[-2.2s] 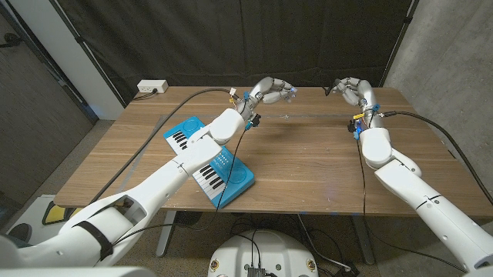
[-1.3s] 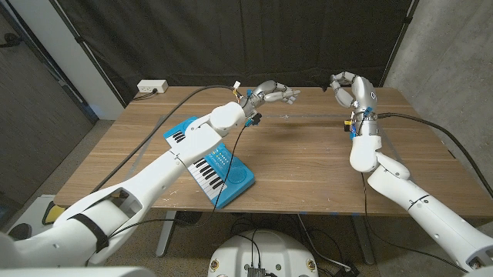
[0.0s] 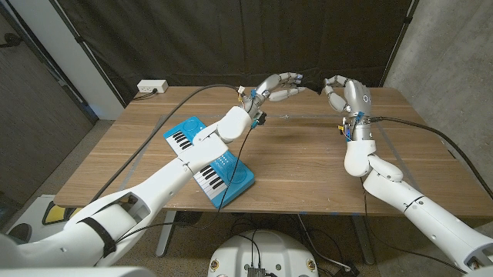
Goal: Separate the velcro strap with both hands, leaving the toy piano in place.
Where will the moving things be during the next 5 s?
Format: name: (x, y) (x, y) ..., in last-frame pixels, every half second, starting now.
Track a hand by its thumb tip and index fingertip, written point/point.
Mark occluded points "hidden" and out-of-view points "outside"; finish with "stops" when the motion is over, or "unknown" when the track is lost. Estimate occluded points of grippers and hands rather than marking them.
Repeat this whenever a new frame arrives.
black velcro strap: (313, 85) (313, 85) (314, 86) (315, 86) (314, 88) (313, 89) (310, 89) (302, 91) (295, 92) stops
left robot hand: (307, 88)/(302, 76) (309, 88)/(307, 76) (311, 88)/(310, 76) (312, 88)/(310, 78) (313, 90)/(311, 82) (312, 91)/(310, 84) (306, 91)/(305, 84) (297, 91)/(297, 84) (289, 91)/(293, 86) stops

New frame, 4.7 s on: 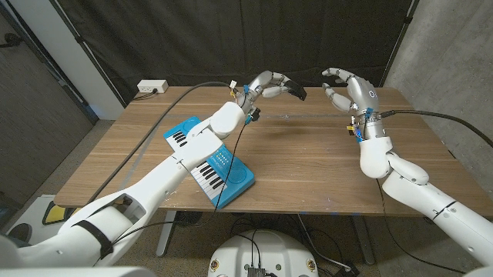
right robot hand: (324, 85)/(323, 73) (319, 88)/(317, 76) (314, 91)/(310, 79) (310, 95)/(304, 82) (308, 98)/(303, 86) (307, 100)/(305, 89) (307, 99)/(306, 89) (308, 97)/(308, 90) (309, 96)/(311, 91) (311, 95)/(313, 91) (313, 95)/(315, 91)

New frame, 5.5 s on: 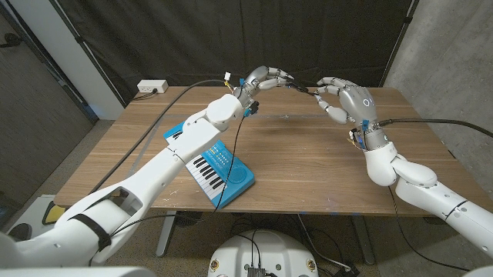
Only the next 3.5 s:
black velcro strap: (302, 88) (301, 87) (299, 86) (294, 89) (286, 92) (275, 93) (265, 95) (260, 97)
left robot hand: (287, 82)/(293, 78) (283, 80)/(286, 76) (280, 80)/(283, 75) (278, 82)/(280, 77) (273, 84)/(273, 79) (262, 85)/(263, 79) (252, 87)/(253, 82) (246, 89)/(248, 84)
right robot hand: (316, 95)/(317, 91) (319, 93)/(320, 90) (318, 92)/(320, 89) (313, 95)/(316, 80) (310, 93)/(314, 74) (309, 86)/(314, 73) (307, 84)/(311, 76) (306, 85)/(309, 79)

